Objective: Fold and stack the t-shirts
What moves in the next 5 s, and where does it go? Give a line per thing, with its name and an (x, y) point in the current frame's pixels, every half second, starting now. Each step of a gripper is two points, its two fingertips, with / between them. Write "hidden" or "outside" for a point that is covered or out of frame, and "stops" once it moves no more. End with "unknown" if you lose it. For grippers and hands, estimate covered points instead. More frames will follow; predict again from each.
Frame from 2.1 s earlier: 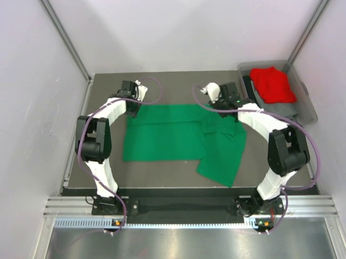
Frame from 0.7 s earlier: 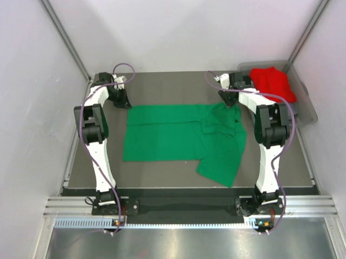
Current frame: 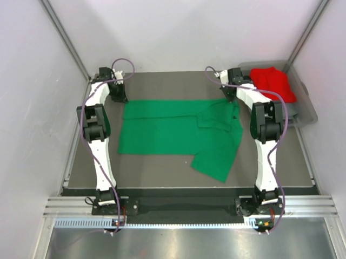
green t-shirt: (185, 132) (184, 130) (184, 130) (184, 130) (184, 130) (184, 129) (184, 127) (184, 127) (183, 123) (183, 118) (183, 116)
robot's left gripper: (127, 102)/(127, 102) (122, 102)/(129, 101) (121, 119)/(130, 121) (114, 125)/(125, 128) (113, 127)/(124, 129) (115, 136)/(124, 139) (117, 147)/(125, 150) (120, 149)/(124, 151) (122, 147)/(122, 147) (123, 128)/(123, 128) (129, 118)/(129, 118)
robot's right gripper: (231, 100)/(231, 100) (233, 101)/(241, 97) (230, 152)/(232, 145) (227, 179)/(225, 171) (224, 182)/(222, 176) (222, 169)/(222, 169) (224, 158)/(224, 158) (224, 157)/(224, 157) (233, 141)/(233, 141) (234, 112)/(234, 112) (229, 100)/(229, 100)

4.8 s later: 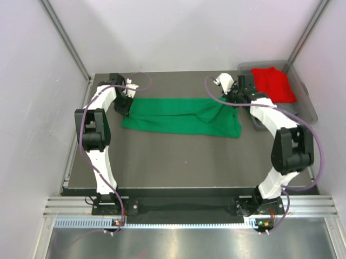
robot's left gripper: (128, 117)/(128, 117) (128, 118)/(128, 118) (128, 118)/(128, 118) (121, 109)/(128, 110) (131, 122)/(135, 123) (130, 122)/(134, 124) (127, 123)/(132, 125) (125, 114)/(132, 116) (121, 122)/(127, 124) (124, 125)/(127, 125) (124, 129)/(124, 129)
robot's right gripper: (230, 101)/(230, 101) (227, 101)/(227, 101) (226, 95)/(226, 95) (225, 99)/(229, 96) (215, 114)/(217, 112) (210, 115)/(212, 113) (205, 95)/(207, 92) (210, 112)/(212, 109) (211, 122)/(214, 119) (212, 123)/(214, 120) (210, 118)/(212, 116)

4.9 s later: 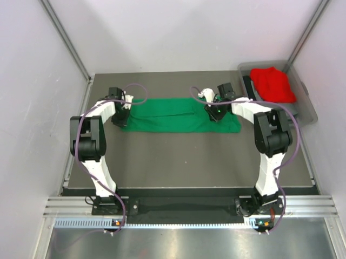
green t-shirt: (182, 115) (182, 117) (182, 117) (182, 117) (182, 117) (182, 117) (182, 117) (181, 116) (184, 120) (181, 127) (181, 129)
robot's left gripper: (124, 128)/(124, 128) (120, 135)/(123, 136) (116, 133)/(123, 135) (123, 135)/(129, 137) (122, 135)/(128, 137) (118, 125)/(127, 131) (121, 132)/(128, 138) (124, 135)/(125, 135) (129, 148)/(129, 148) (130, 162)/(130, 162) (134, 165)/(134, 165)
robot's right gripper: (210, 120)/(213, 117) (211, 118)/(213, 116) (224, 118)/(227, 114) (235, 125)/(238, 122) (239, 127)/(240, 126) (239, 124)/(242, 122) (237, 126)/(239, 124) (236, 129)/(238, 127) (232, 117)/(235, 115) (227, 108)/(230, 106) (226, 109)/(226, 109)

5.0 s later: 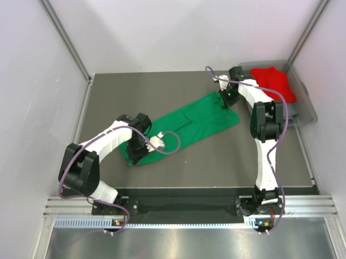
green t-shirt: (181, 129) (179, 127) (177, 126) (176, 125) (176, 125) (176, 125) (176, 125) (176, 125) (176, 125) (176, 125) (181, 117)
robot's left gripper: (135, 165)/(135, 165) (148, 172)/(149, 175) (169, 153)/(174, 167) (137, 126)/(152, 133) (137, 134)/(145, 136) (132, 142)/(138, 143) (130, 145)/(135, 145) (131, 147)/(136, 147) (129, 155)/(134, 154) (132, 156)/(132, 156) (137, 132)/(137, 132)
robot's right gripper: (226, 109)/(226, 109) (218, 99)/(218, 99) (207, 85)/(207, 85) (202, 70)/(209, 66) (200, 105)/(206, 101) (184, 178)/(183, 171) (168, 183)/(166, 177) (163, 181)/(161, 175) (163, 180)/(161, 175) (162, 176)/(162, 176) (169, 156)/(169, 156)

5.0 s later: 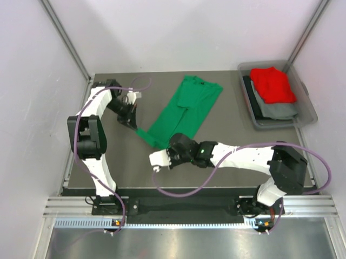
green t-shirt: (182, 116) (185, 112) (187, 111) (187, 109) (188, 109) (188, 109) (188, 109) (188, 109) (188, 109) (188, 110) (190, 113)
robot's left gripper: (137, 130)/(137, 130) (157, 114)/(157, 114) (160, 105)/(160, 105) (166, 102)/(166, 102) (160, 95)/(169, 99) (146, 109)/(155, 111) (151, 122)/(158, 122) (151, 123)/(158, 122) (151, 124)/(157, 124) (158, 127)/(158, 127) (171, 132)/(171, 132)
robot's right gripper: (170, 154)/(170, 154) (185, 132)/(185, 132) (193, 121)/(193, 121) (197, 121)/(197, 121) (198, 120)/(199, 115) (193, 135)/(194, 129) (188, 152)/(187, 147) (187, 147)/(186, 142) (187, 147)/(186, 143) (187, 143)/(187, 143) (197, 138)/(197, 138)

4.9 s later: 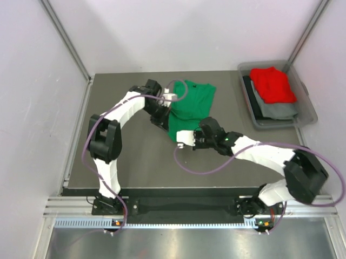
green t-shirt: (190, 112) (191, 120) (191, 119) (190, 115) (189, 113) (188, 110) (188, 106) (188, 105) (187, 105) (184, 105) (176, 106)
robot's left gripper: (168, 131)/(168, 131) (170, 144)/(170, 144) (173, 134)/(173, 134) (171, 111)/(171, 111) (170, 101)/(170, 101) (172, 98)/(172, 98) (169, 87)/(174, 89) (160, 93)/(171, 95) (167, 98)/(175, 98) (175, 102)/(175, 102) (158, 105)/(158, 105)
robot's right gripper: (195, 138)/(195, 138) (210, 144)/(210, 144) (215, 139)/(215, 139) (215, 115)/(215, 115) (210, 98)/(210, 98) (211, 94)/(211, 94) (212, 90)/(214, 88) (207, 93)/(210, 89) (202, 101)/(205, 98) (199, 98)/(203, 95) (218, 105)/(222, 101)

